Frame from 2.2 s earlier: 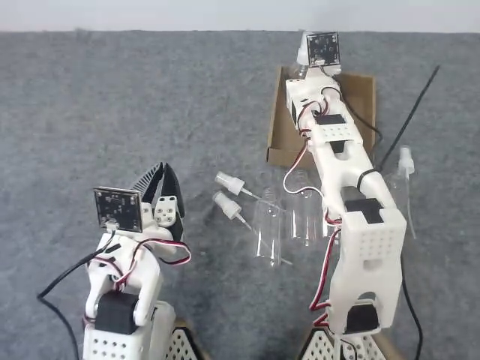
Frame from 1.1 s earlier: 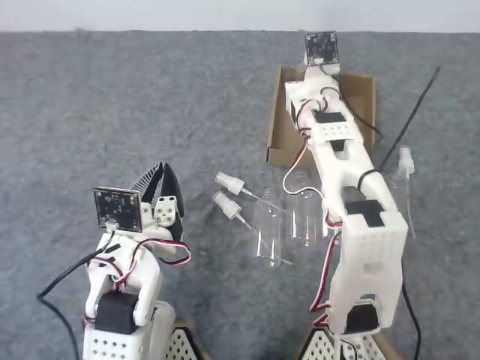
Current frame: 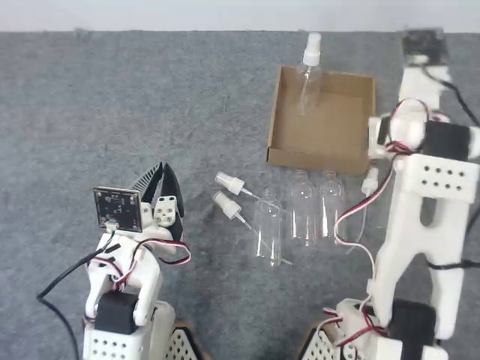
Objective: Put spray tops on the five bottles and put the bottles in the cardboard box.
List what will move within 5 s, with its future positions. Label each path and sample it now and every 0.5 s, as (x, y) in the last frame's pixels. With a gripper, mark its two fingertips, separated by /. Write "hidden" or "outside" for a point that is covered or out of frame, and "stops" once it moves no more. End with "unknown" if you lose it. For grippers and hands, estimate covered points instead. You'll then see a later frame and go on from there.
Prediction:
white spray top: (240, 218) (240, 218) (240, 218) (240, 218) (234, 223) (199, 237) (163, 225) (162, 228) (164, 233) (151, 230) hidden
clear plastic bottle: (268, 228) (268, 228) (268, 228) (268, 228) (264, 228) (246, 228) stops
white spray top: hidden (407, 180) hidden hidden (410, 189) stops
left gripper: (161, 162)/(167, 163) (161, 164)/(166, 164) (165, 150)/(183, 152) (189, 178)/(208, 180) (208, 202)/(227, 204) (200, 205)/(212, 208) (168, 194)/(184, 199) (159, 191)/(190, 198) (145, 198)/(174, 203) (151, 205)/(166, 208) (156, 196)/(168, 199)
right gripper: (383, 141)/(414, 142) (377, 182)/(407, 185) (381, 191)/(407, 193) (413, 206)/(440, 203) (440, 221)/(466, 211) (441, 233)/(465, 210) (441, 234)/(465, 211) (441, 234)/(465, 211) (441, 234)/(465, 211) (441, 234)/(465, 211) (446, 232)/(469, 211)

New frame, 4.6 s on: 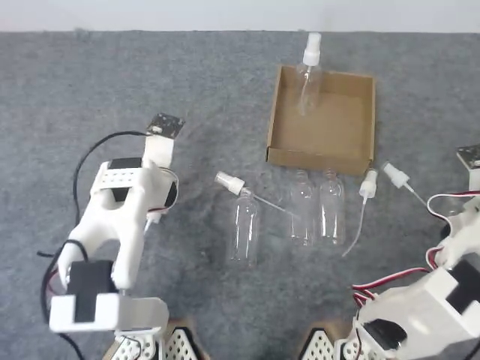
white spray top: (148, 229) hidden (171, 231) (161, 217) (151, 202) (141, 187) (113, 119) (135, 103) (149, 122) (193, 146) (202, 159)
clear plastic bottle: (455, 212) (457, 212) hidden hidden hidden hidden (251, 184) hidden hidden (222, 196) (219, 198)
left gripper: (152, 205)/(163, 208) (157, 193)/(169, 196) (180, 196)/(191, 200) (168, 173)/(181, 176) (157, 151)/(172, 152) (145, 128)/(162, 128) (91, 81)/(114, 76) (98, 54)/(119, 48) (119, 76)/(139, 70) (173, 104)/(192, 101) (187, 124)/(207, 123)
right gripper: (441, 234)/(465, 211) (448, 231)/(469, 211) (441, 219)/(463, 202) (416, 204)/(439, 189) (392, 189)/(414, 175) (367, 174)/(390, 161) (227, 193)/(251, 172) (190, 208)/(215, 186) (189, 207)/(214, 185) (193, 195)/(217, 165) (195, 192)/(217, 160)

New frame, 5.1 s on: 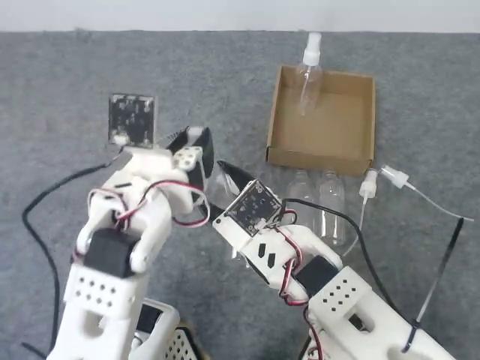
white spray top: (202, 161) (204, 159) (205, 159) (208, 161) (212, 145) (216, 118) (257, 96) (306, 76) (356, 56) (363, 56) (360, 60)
clear plastic bottle: (218, 198) (214, 193) (213, 191) (218, 193) (222, 181) (221, 157) (257, 132) (302, 106) (348, 80) (355, 79) (353, 83)
left gripper: (187, 128)/(208, 128) (159, 111)/(186, 111) (157, 108)/(184, 109) (150, 121)/(178, 121) (155, 143)/(189, 147) (176, 167)/(218, 180) (181, 172)/(224, 186) stops
right gripper: (195, 192)/(217, 160) (195, 190)/(220, 160) (195, 189)/(221, 160) (199, 191)/(224, 161) (202, 176)/(230, 149) (201, 151)/(234, 128) (240, 124)/(273, 108) (288, 98)/(320, 89) (337, 71)/(367, 70) (344, 69)/(374, 69) (340, 72)/(370, 72)

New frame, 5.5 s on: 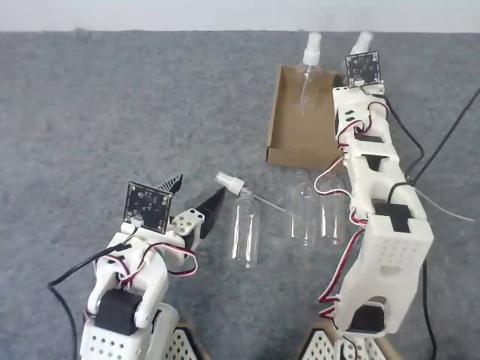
left gripper: (182, 174)/(226, 187) (182, 174)/(226, 187) (182, 174)/(226, 187) (182, 174)/(226, 187) (182, 174)/(226, 187) (182, 174)/(226, 187) (182, 174)/(226, 187) (182, 174)/(226, 187) (173, 173)/(217, 183) (164, 172)/(208, 180) (144, 170)/(182, 172)
right gripper: (337, 75)/(367, 75) (339, 77)/(379, 73) (342, 77)/(390, 73) (350, 62)/(404, 56) (363, 90)/(416, 85) (372, 122)/(415, 115) (380, 152)/(411, 142) (389, 182)/(407, 169) (367, 178)/(383, 169) (346, 175)/(359, 168) (276, 178)/(286, 172)

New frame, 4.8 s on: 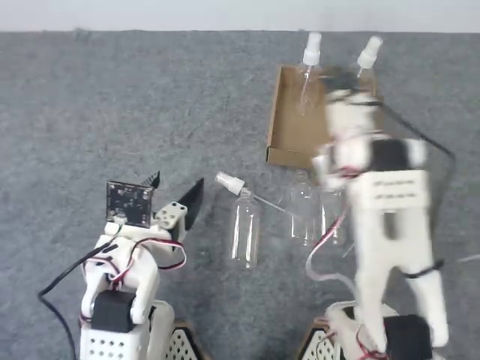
white spray top: hidden hidden (204, 214) (199, 215) (199, 215) (199, 215) (194, 218) (188, 221) (182, 224) (177, 225) (173, 225)
white spray top: (365, 202) (365, 202) (365, 202) (365, 202) hidden (365, 202) (365, 202) (365, 202) (365, 202) (369, 203) (375, 204)
left gripper: (159, 171)/(203, 178) (131, 169)/(166, 167) (123, 169)/(157, 165) (130, 169)/(165, 166) (158, 169)/(191, 172) (174, 189)/(204, 192) (178, 194)/(203, 198) (181, 196)/(201, 199) (185, 197)/(198, 200) (181, 195)/(193, 198) (175, 193)/(187, 195)
right gripper: (334, 173)/(345, 167) (226, 185)/(237, 179) (195, 194)/(208, 190) (210, 189)/(226, 184) (289, 173)/(309, 169) (357, 195)/(379, 194) (372, 205)/(394, 206) (377, 210)/(400, 212) (383, 215)/(405, 218) (383, 222)/(405, 225) (381, 230)/(404, 232)

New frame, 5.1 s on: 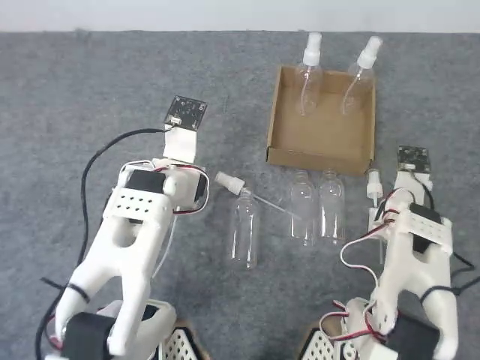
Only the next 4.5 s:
white spray top: (172, 225) (173, 230) (174, 232) (174, 232) (174, 232) (174, 233) (174, 235) stops
clear plastic bottle: (332, 209) (332, 209) (332, 208) (333, 206) (377, 202) (432, 210) (435, 221) hidden hidden hidden
left gripper: (174, 192)/(186, 194) (175, 197)/(187, 200) (175, 200)/(187, 202) stops
right gripper: (381, 231)/(403, 234) (365, 207)/(388, 208) (319, 209)/(345, 205) (321, 209)/(346, 206) (366, 206)/(389, 206) (422, 215)/(445, 216) (424, 223)/(446, 219) (420, 218)/(442, 205) (420, 206)/(443, 191) (398, 206)/(423, 193)

